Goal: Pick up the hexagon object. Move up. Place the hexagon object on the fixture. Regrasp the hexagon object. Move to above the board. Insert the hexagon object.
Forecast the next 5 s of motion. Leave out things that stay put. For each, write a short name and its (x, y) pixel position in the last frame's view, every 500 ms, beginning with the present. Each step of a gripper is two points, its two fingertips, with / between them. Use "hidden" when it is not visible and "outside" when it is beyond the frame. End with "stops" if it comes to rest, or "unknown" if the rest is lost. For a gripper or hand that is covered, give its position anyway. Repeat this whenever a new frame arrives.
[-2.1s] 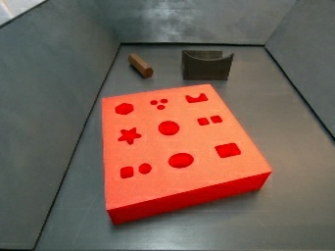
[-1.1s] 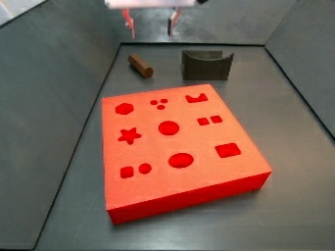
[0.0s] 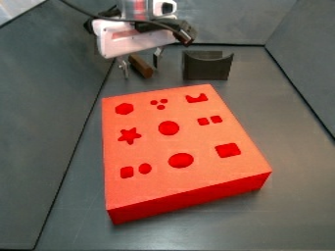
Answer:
brown hexagonal peg: (141, 66) (139, 66) (138, 67) (139, 62) (138, 52) (138, 40) (136, 22) (137, 5) (150, 10) (170, 17) (187, 18)
gripper: (156, 69)/(130, 76) (149, 72)/(137, 75) (149, 72)/(137, 76) (149, 70)/(137, 74) (149, 58)/(136, 62) (149, 47)/(136, 50) (148, 26)/(134, 29) (146, 5)/(131, 7) (161, 17)/(144, 19) (181, 26)/(164, 27) (200, 30)/(182, 32)

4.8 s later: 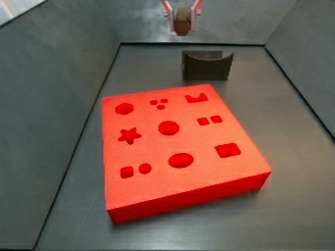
brown hexagonal peg: (183, 21) (194, 13) (204, 5) (209, 4) (207, 15) (206, 35) (207, 50) (207, 54) stops
gripper: (192, 30)/(174, 31) (210, 14)/(193, 16) (217, 6)/(200, 8) (222, 6)/(205, 7) (219, 16)/(203, 16) (217, 42)/(202, 42) (216, 59)/(202, 58) (226, 55)/(195, 55) (231, 33)/(198, 33) (239, 9)/(201, 8) (241, 2)/outside

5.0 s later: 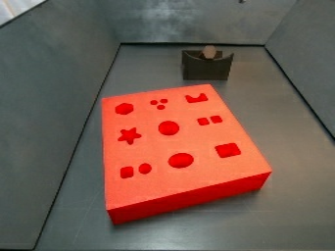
brown hexagonal peg: (207, 54) (207, 54) (207, 54) (207, 54) (207, 54) (207, 54) hidden hidden hidden hidden (203, 31)
gripper: (241, 2)/outside (240, 3)/outside (238, 1)/outside outside outside outside (225, 25)/(192, 25) (222, 45)/(191, 46) (221, 55)/(192, 56) (213, 55)/(200, 55) (211, 33)/(196, 31)

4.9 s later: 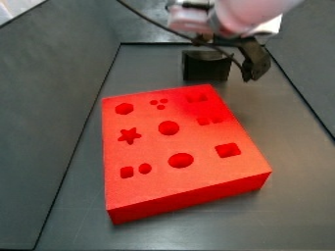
brown hexagonal peg: (204, 36) (200, 12) hidden hidden hidden (161, 1) (147, 6) (130, 12) (107, 27) (108, 56) (118, 77)
gripper: (212, 39)/(197, 38) (209, 13)/(194, 10) outside outside outside outside outside outside (117, 7)/(91, 9) (122, 50)/(99, 50) (127, 73)/(107, 70)

